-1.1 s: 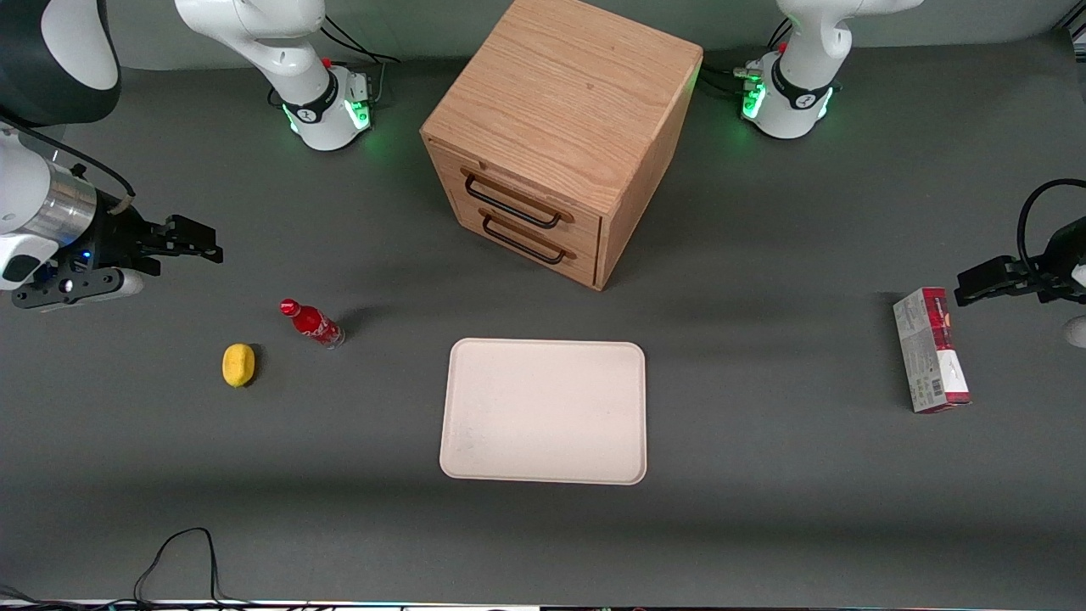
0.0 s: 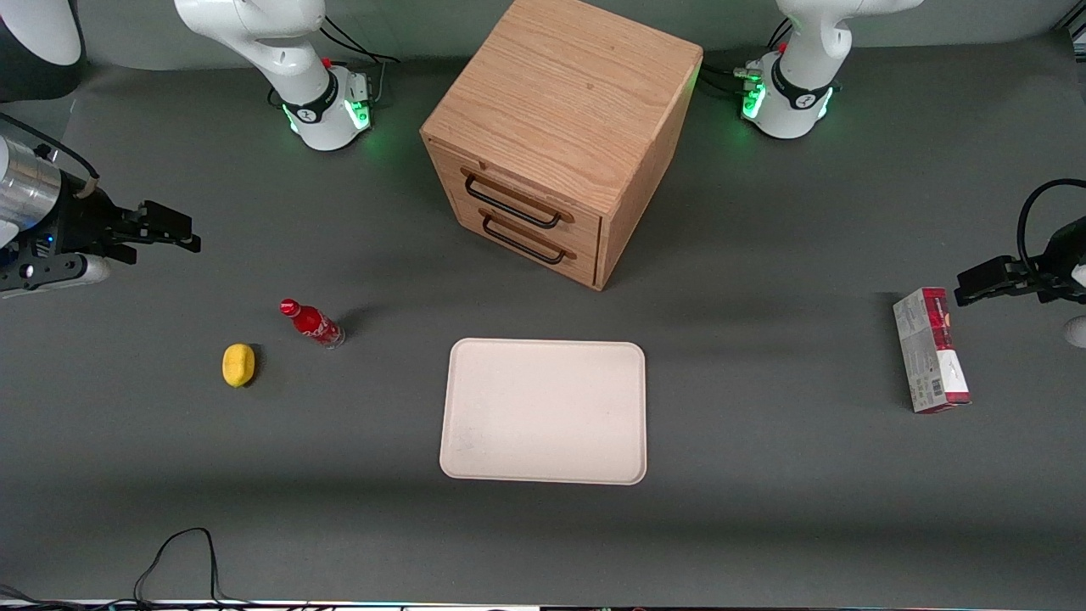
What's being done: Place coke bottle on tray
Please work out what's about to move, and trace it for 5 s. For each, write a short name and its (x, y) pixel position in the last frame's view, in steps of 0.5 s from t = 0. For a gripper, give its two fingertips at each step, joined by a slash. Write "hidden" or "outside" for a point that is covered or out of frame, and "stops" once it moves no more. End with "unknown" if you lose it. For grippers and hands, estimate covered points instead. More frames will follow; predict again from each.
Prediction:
red coke bottle: (314, 324) (314, 324) (314, 324) (314, 324) (314, 324) (314, 324) (314, 324) (314, 324) (294, 317) (242, 298) (278, 331)
gripper: (139, 258)/(198, 247) (130, 203)/(191, 190) (140, 174)/(200, 160) (164, 218)/(221, 207) (225, 288)/(275, 280) (258, 314)/(305, 306) (269, 313)/(315, 305) (286, 313)/(306, 309) (284, 313)/(300, 310) (201, 285)/(221, 281) (234, 322)/(254, 320)

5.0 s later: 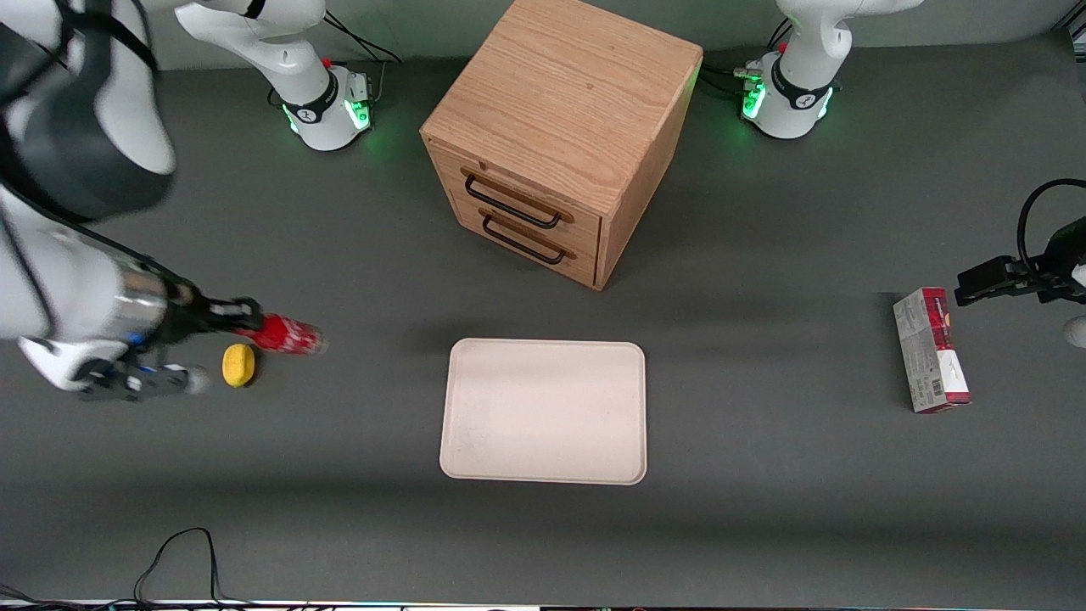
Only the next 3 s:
red coke bottle: (282, 334) (448, 423) (461, 441) stops
gripper: (244, 326)/(264, 324) (429, 411)/(446, 415) (439, 425)/(456, 429) (439, 426)/(456, 429) (423, 423)/(468, 431) (399, 411)/(451, 421) (246, 348)/(304, 348)

